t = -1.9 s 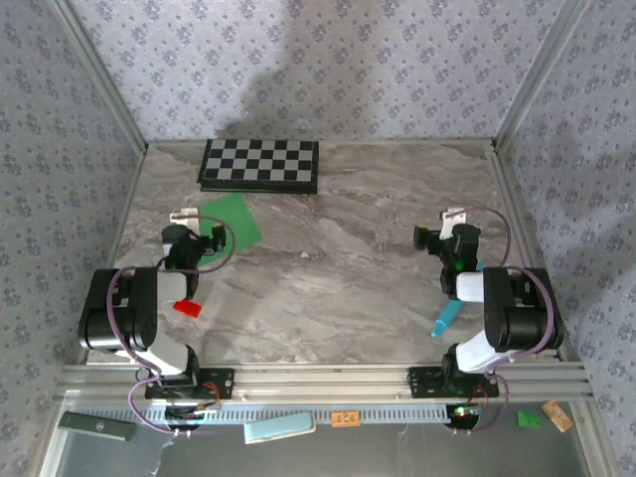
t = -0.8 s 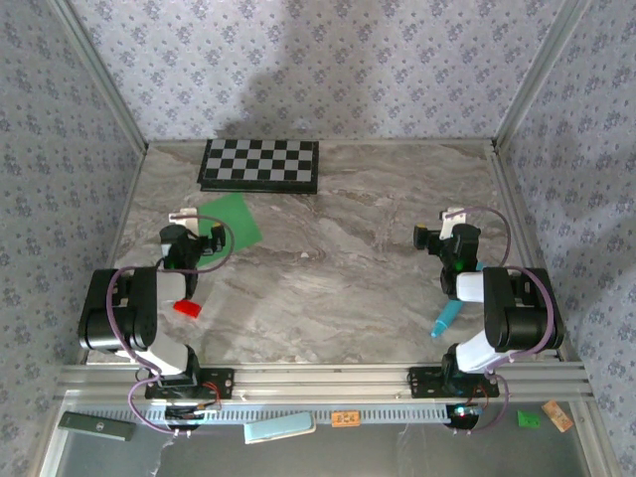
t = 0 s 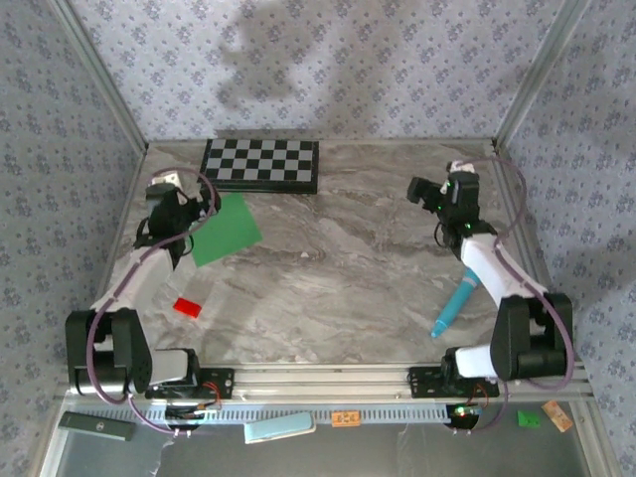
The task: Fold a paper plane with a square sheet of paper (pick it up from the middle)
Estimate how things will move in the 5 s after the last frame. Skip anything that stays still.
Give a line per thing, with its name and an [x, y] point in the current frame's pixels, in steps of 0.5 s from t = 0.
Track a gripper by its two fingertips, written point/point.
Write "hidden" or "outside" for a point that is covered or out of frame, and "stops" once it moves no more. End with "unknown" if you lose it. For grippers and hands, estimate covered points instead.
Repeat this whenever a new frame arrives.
green paper sheet: [222, 230] [222, 230] [225, 230] [260, 255] [287, 271] [288, 271] [290, 271] [293, 271] [301, 262] [313, 242] [307, 252]
robot's left gripper: [177, 204]/[209, 193] [204, 232]/[228, 214] [211, 231]/[235, 218] [252, 255]/[279, 251] [268, 264]/[301, 262] [272, 268]/[306, 266] [273, 273]/[306, 272] [275, 273]/[304, 272] [296, 259]/[303, 257] [309, 243]/[314, 241] [299, 254]/[303, 252]
robot's right gripper: [418, 183]/[451, 193] [362, 209]/[391, 218] [351, 210]/[379, 220] [352, 210]/[381, 220] [350, 222]/[370, 229] [336, 233]/[356, 242] [338, 233]/[362, 244] [340, 232]/[365, 244] [342, 226]/[367, 240] [341, 221]/[356, 230] [321, 242]/[326, 244]

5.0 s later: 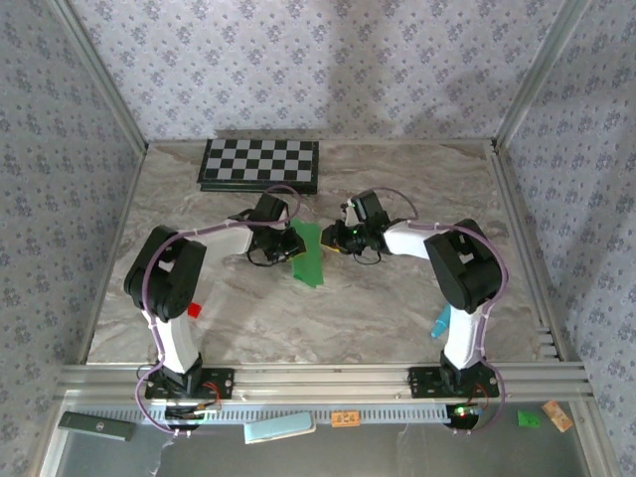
robot's left gripper: [300, 254]/[303, 252] [297, 258]/[302, 256] [284, 261]/[296, 257] [283, 262]/[294, 258] [283, 263]/[295, 258] stops
robot's right gripper: [321, 241]/[326, 244] [313, 245]/[316, 246] [316, 248]/[319, 249] [316, 237]/[323, 240] [326, 228]/[334, 232] [327, 236]/[335, 240] [322, 243]/[330, 246] [321, 244]/[329, 248] [317, 248]/[324, 251] [311, 245]/[318, 248] [310, 250]/[316, 252]

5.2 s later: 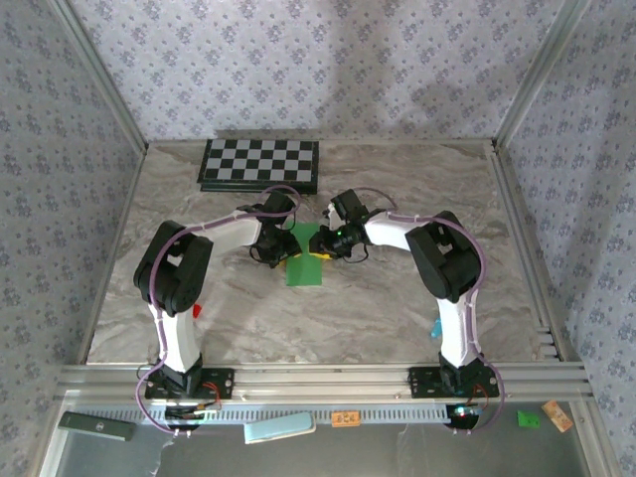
robot's left gripper: [283, 267]/[294, 261] [278, 259]/[293, 252] [300, 241]/[304, 239] [305, 257]/[305, 257] [287, 257]/[287, 257] [293, 246]/[293, 246] [290, 246]/[290, 246] [292, 235]/[293, 234] [285, 235]/[285, 235] [297, 228]/[297, 228] [285, 229]/[285, 229]
robot's right gripper: [311, 252]/[317, 254] [316, 255]/[318, 255] [317, 255]/[318, 256] [318, 256]/[319, 256] stops

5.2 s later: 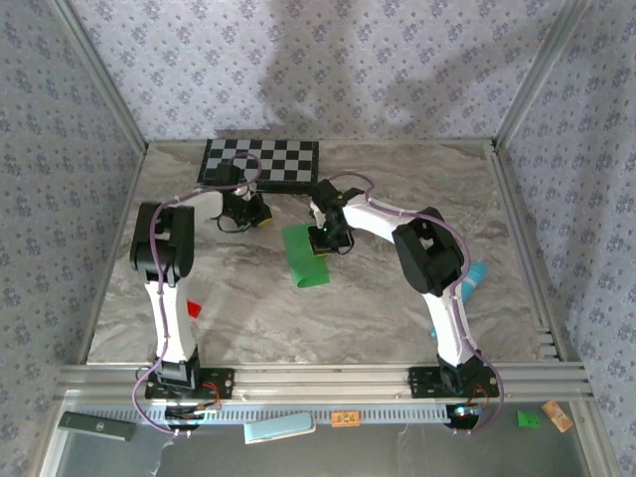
green paper sheet: [305, 255] [306, 255] [306, 254] [306, 254] [306, 254] [306, 254] [306, 254] [306, 254] [311, 250] [316, 245] [319, 243]
robot's left gripper: [271, 219]/[272, 219] [294, 246]/[294, 246] [298, 265]/[299, 265] [288, 269]/[288, 269] [303, 266]/[303, 266] [293, 282]/[294, 282] [303, 266]/[303, 266] [294, 284]/[294, 284] [288, 260]/[290, 260] [300, 236]/[303, 234] [308, 234]/[312, 231]
robot's right gripper: [322, 258]/[323, 258] [322, 258]/[323, 258] [322, 258]/[323, 258] [322, 258]/[323, 259] [322, 258]/[323, 258] [322, 259]/[323, 259] [322, 258]/[323, 259] [322, 258]/[323, 259] [322, 252]/[323, 253] [333, 235]/[339, 237] [345, 243]/[354, 246]

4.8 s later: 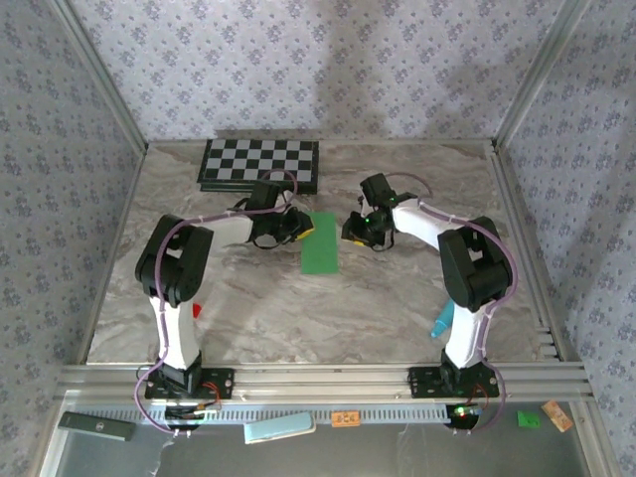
robot's right gripper: [345, 238]/[354, 241] [345, 252]/[355, 257] [335, 259]/[345, 264] [334, 259]/[343, 265] [329, 264]/[337, 268] [335, 262]/[337, 264] [339, 269]/[340, 269] [335, 262]/[335, 262] [320, 252]/[320, 252] stops

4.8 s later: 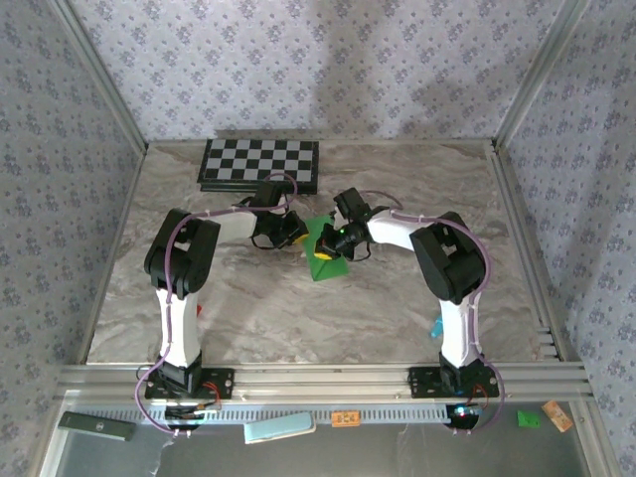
robot's left gripper: [304, 237]/[307, 235] [305, 238]/[307, 236] [305, 238]/[307, 236] [305, 238]/[307, 236] [305, 238]/[307, 236] [305, 237]/[307, 235] [294, 227]/[298, 224] [296, 233]/[298, 232] [312, 244]/[312, 244] [311, 251]/[311, 251] [309, 253]/[309, 253]

